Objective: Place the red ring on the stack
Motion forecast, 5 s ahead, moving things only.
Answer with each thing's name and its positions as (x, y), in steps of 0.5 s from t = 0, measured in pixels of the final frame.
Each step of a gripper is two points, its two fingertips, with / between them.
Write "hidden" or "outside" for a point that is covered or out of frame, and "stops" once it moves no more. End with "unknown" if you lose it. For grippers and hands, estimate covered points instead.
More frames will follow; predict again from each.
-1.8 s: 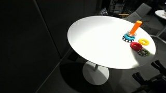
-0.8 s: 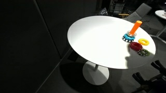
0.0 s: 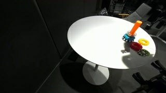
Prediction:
gripper: (157, 28)/(147, 30) (152, 35)/(142, 37) (150, 37)/(140, 39) (150, 37)/(140, 39) (148, 40)/(138, 41) (143, 42)/(133, 43) (140, 43)/(130, 45) (138, 45)/(129, 46) (137, 44)/(129, 46) (135, 45)/(130, 46) (134, 45)/(131, 46)

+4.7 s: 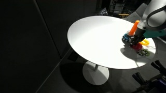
red ring: (136, 46) (136, 45) (138, 39) (140, 33) (144, 25) (143, 19) (139, 18) (136, 19) (139, 20) (140, 20) (139, 22)
gripper: (134, 46)/(131, 46) (134, 45)/(131, 45) (134, 40)/(131, 40) (137, 33)/(134, 33) (140, 24)/(137, 24) (140, 18)/(137, 18) (136, 17)/(132, 17) (133, 18)/(130, 18) (136, 20)/(132, 20) (137, 20)/(133, 20) (139, 20)/(133, 20)

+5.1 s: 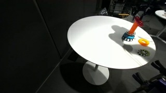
gripper: (140, 20)/(133, 20) (143, 20)/(131, 20) (142, 19)/(131, 19) (140, 18)/(129, 18) (138, 18)/(127, 18) (137, 20)/(126, 19) (136, 20)/(126, 19) (136, 19)/(126, 19) (135, 20)/(124, 19) (134, 20)/(124, 18) (135, 19)/(125, 18)

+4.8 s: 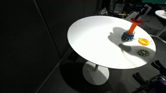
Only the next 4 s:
red ring: (137, 21) (137, 21) (137, 21) (137, 22) (131, 30) stops
gripper: (135, 20)/(125, 18) (136, 19)/(126, 18) (137, 19)/(126, 18) (137, 20)/(127, 19) (137, 21)/(127, 20) (141, 21)/(130, 21) (151, 20)/(139, 22) (162, 17)/(150, 20) outside/(160, 16)

